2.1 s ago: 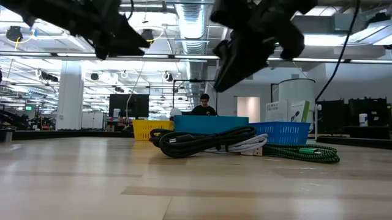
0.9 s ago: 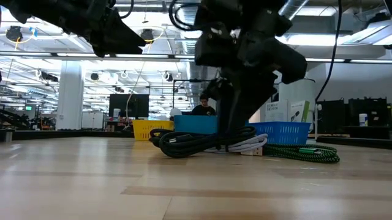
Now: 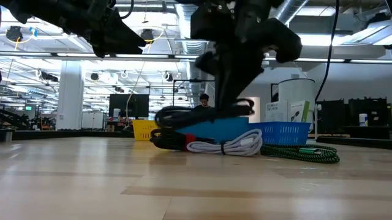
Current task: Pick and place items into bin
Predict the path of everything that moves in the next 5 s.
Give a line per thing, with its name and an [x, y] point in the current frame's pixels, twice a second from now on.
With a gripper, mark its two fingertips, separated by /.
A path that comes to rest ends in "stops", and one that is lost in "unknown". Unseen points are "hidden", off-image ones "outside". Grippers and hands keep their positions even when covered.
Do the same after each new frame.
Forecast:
black coiled cable: [205, 114] [205, 90] hidden hidden hidden hidden hidden hidden hidden hidden hidden
black cable with red strap: [186, 141] [186, 141] [186, 141] [186, 141] [186, 141] [186, 141] [191, 122] [199, 73] [201, 74] [203, 105] [203, 114]
green braided cable: [293, 152] [293, 152] [293, 152] [293, 152] [293, 152] [293, 152] [302, 153] [314, 154] stops
robot's right gripper: [220, 107]/[218, 107] [207, 84]/[207, 83] [218, 95]/[217, 94] [218, 80]/[212, 85] [190, 65]/[182, 69] [193, 127]/[182, 127] [198, 151]/[191, 150] [201, 67]/[198, 67] [201, 73]/[200, 73] [206, 111]/[206, 111] [208, 111]/[206, 110]

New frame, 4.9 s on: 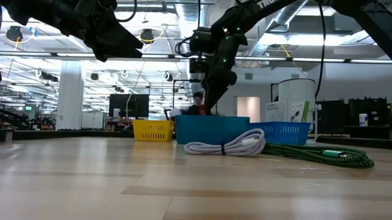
white coiled cable: [225, 145] [225, 145] [225, 145] [225, 145] [225, 145] [225, 145] [225, 145] [226, 144] [255, 118] [202, 70] hidden
green braided cable: [314, 154] [314, 154] [314, 154] [314, 154] [314, 154] [314, 154] [314, 154] [314, 154] [334, 155] stops
robot's left gripper: [142, 55]/[143, 47] [142, 55]/[143, 47] [142, 55]/[143, 47] [142, 55]/[142, 45] [141, 53]/[141, 44] [141, 53]/[141, 44] [140, 52]/[139, 41] stops
robot's right gripper: [206, 110]/[204, 110] [225, 112]/[222, 114] [226, 103]/[220, 108] [219, 136]/[214, 138] [230, 156]/[223, 156] [219, 106]/[211, 113] [223, 143]/[214, 147] [224, 159]/[218, 160] [251, 125]/[248, 126] [197, 71]/[196, 71] [201, 87]/[202, 88]

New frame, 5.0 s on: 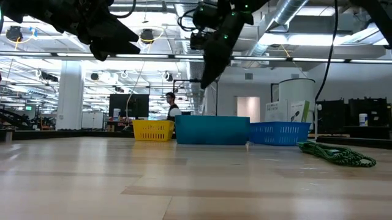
green braided cable: [335, 155] [335, 155] [337, 155] [338, 155] [339, 155] [336, 155] [316, 144] [271, 117] [228, 93] [220, 96] hidden
robot's left gripper: [140, 51]/[139, 41] [138, 49]/[136, 37] [135, 45]/[131, 32] [138, 39]/[133, 26] [137, 39]/[133, 26] [134, 47]/[130, 35] [126, 64]/[120, 56] [117, 78]/[110, 73] [115, 81]/[108, 76] stops
robot's right gripper: [201, 87]/[202, 88] [244, 101]/[244, 104] [302, 144]/[300, 139] [300, 146]/[307, 139] [307, 148]/[326, 142] [294, 162]/[328, 163] [319, 168]/[327, 169] [252, 107]/[253, 108] [222, 89]/[223, 89] [210, 95]/[214, 96] [210, 94]/[215, 96]

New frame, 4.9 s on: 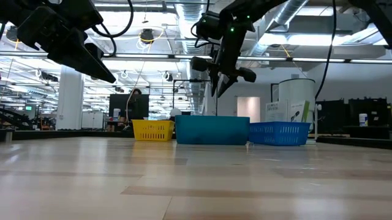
robot's left gripper: [115, 81]/[108, 76] [115, 81]/[108, 76] [107, 67]/[100, 60] [108, 55]/[105, 47] [104, 54]/[101, 44] [96, 79]/[92, 72] [95, 77]/[91, 70] [95, 78]/[92, 71] [95, 78]/[92, 71] [104, 61]/[102, 51] [107, 63]/[108, 53]
robot's right gripper: [211, 95]/[216, 96] [195, 90]/[198, 91] [175, 75]/[177, 77] [186, 56]/[186, 59] [232, 8]/[233, 12] [271, 49]/[270, 54] [288, 35]/[286, 41] [305, 36]/[303, 41] [315, 64]/[311, 67] [315, 74]/[311, 78] [315, 74]/[311, 78]

